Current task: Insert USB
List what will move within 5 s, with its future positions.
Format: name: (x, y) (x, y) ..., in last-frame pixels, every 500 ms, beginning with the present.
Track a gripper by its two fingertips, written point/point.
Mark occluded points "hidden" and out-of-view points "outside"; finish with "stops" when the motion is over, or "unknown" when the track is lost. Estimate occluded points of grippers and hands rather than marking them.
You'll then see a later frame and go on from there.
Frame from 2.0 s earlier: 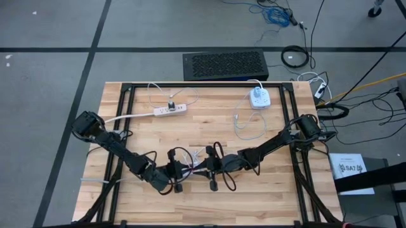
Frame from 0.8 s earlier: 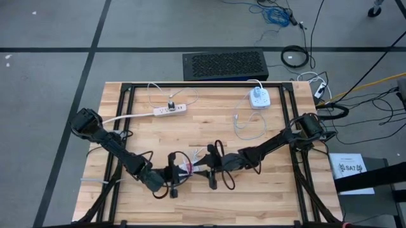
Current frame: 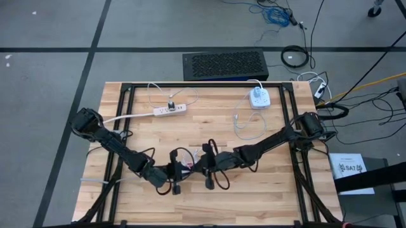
white USB cable: (193, 158) (205, 154) (223, 147) (237, 149) hidden hidden (243, 152) (235, 153) (221, 154) (215, 156) (213, 159)
robot's left gripper: (193, 170)/(194, 172) (194, 168)/(194, 171) (194, 166)/(194, 169) (193, 166)/(194, 169) (192, 165)/(193, 168) (191, 166)/(191, 169) (191, 166)/(191, 170) (191, 162)/(191, 165) (195, 154)/(196, 157) (200, 150)/(202, 157) (201, 145)/(205, 152)
robot's right gripper: (189, 169)/(189, 167) (212, 161)/(212, 161) (236, 152)/(236, 152) (234, 169)/(236, 163) (237, 169)/(238, 162) (231, 162)/(231, 155) (228, 157)/(228, 151) (226, 156)/(226, 156) (216, 148)/(216, 148) (213, 150)/(213, 150) (210, 152)/(210, 152)

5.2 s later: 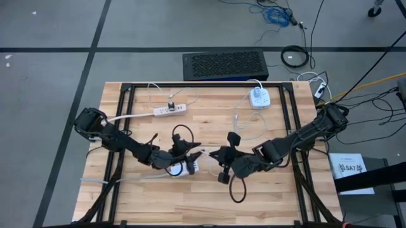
white USB cable: (212, 160) (211, 160) (209, 166) (206, 168) (203, 170) (200, 172) stops
robot's left gripper: (201, 143)/(205, 151) (202, 146)/(202, 147) (198, 152)/(198, 153) (192, 165)/(192, 166) (190, 163)/(190, 164) stops
robot's right gripper: (210, 154)/(210, 154) (210, 154)/(210, 154) (216, 156)/(217, 155) (219, 158)/(221, 152) stops

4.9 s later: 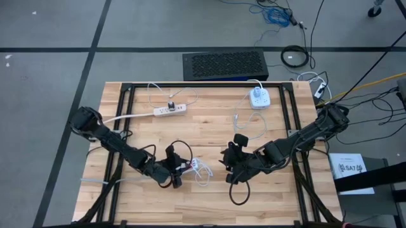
robot's left gripper: (190, 162)/(191, 168) (190, 159)/(191, 165) (191, 161)/(191, 163) (191, 163)/(191, 163) (189, 166)/(189, 166) (188, 169)/(188, 169) (188, 169)/(188, 169) (188, 169)/(188, 169) (188, 169)/(188, 170) (187, 167)/(188, 174) (180, 159)/(181, 166)

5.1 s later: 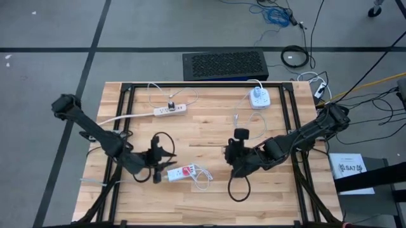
robot's left gripper: (178, 157)/(178, 164) (181, 147)/(181, 147) (171, 137)/(171, 137) (171, 132)/(171, 133) (163, 130)/(163, 130) (158, 129)/(158, 129) (160, 127)/(160, 127) (161, 121)/(161, 121) (158, 113)/(158, 113) (155, 110)/(156, 110) (155, 110)/(156, 110)
robot's right gripper: (222, 154)/(223, 148) (225, 140)/(225, 140) (241, 130)/(241, 130) (255, 125)/(255, 125) (257, 122)/(257, 122) (256, 122)/(256, 122) (254, 125)/(254, 125) (252, 127)/(252, 127) (253, 121)/(253, 121) (255, 114)/(255, 114) (255, 114)/(255, 114)

